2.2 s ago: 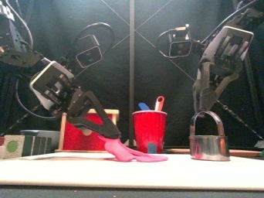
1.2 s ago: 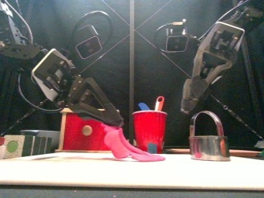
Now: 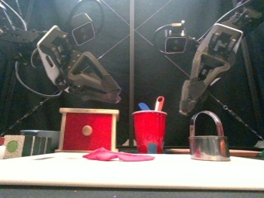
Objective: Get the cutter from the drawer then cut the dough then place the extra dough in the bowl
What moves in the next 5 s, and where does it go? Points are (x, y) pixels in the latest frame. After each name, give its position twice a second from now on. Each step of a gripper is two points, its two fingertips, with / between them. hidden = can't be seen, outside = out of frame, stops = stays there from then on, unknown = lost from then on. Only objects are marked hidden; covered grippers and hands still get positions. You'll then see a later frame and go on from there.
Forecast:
robot's left gripper: (109, 93)/(106, 80) (103, 116)/(109, 103) (105, 106)/(111, 89) (94, 115)/(97, 110) (98, 127)/(105, 117) (98, 141)/(105, 135) (104, 136)/(113, 129) (101, 140)/(110, 133) (99, 144)/(108, 139) (97, 145)/(104, 141) (97, 144)/(104, 140)
robot's right gripper: (191, 89)/(184, 107) (178, 89)/(173, 104) (177, 98)/(173, 110) (179, 101)/(175, 113) (181, 104)/(178, 116) (185, 102)/(182, 114) (187, 103)/(183, 115) (187, 103)/(183, 115) (187, 103)/(183, 115) (188, 104)/(185, 116) (189, 105)/(186, 117)

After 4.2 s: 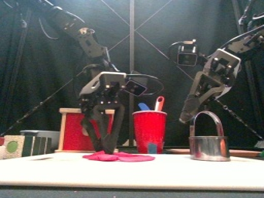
pink dough: (118, 157) (118, 157) (117, 157) (117, 154) (118, 133) (109, 99) (88, 76) (63, 83) (49, 104) (49, 119) (50, 120)
robot's left gripper: (98, 145)/(106, 140) (97, 144)/(104, 140) (97, 144)/(103, 140) (99, 141)/(104, 137) (111, 104)/(113, 98) (109, 73)/(110, 64) (86, 62)/(88, 55) (63, 70)/(67, 65) (50, 89)/(55, 85) (51, 103)/(56, 100) (51, 104)/(57, 101)
robot's right gripper: (187, 103)/(184, 116) (188, 104)/(185, 117) (189, 105)/(186, 117) (189, 105)/(186, 117) (189, 105)/(186, 118) (188, 105)/(186, 118) (188, 105)/(186, 118) (188, 105)/(186, 118) (189, 107)/(187, 120) (190, 111)/(188, 123) (190, 111)/(188, 124)

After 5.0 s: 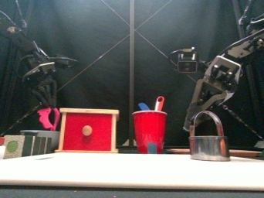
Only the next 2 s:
robot's left gripper: (51, 104)/(57, 101) (50, 105)/(58, 101) (51, 107)/(62, 99) (44, 109)/(56, 99) (51, 104)/(60, 94)
robot's right gripper: (190, 111)/(188, 124) (190, 112)/(189, 124) (190, 112)/(189, 125) (190, 112)/(189, 125) (185, 106)/(184, 119)

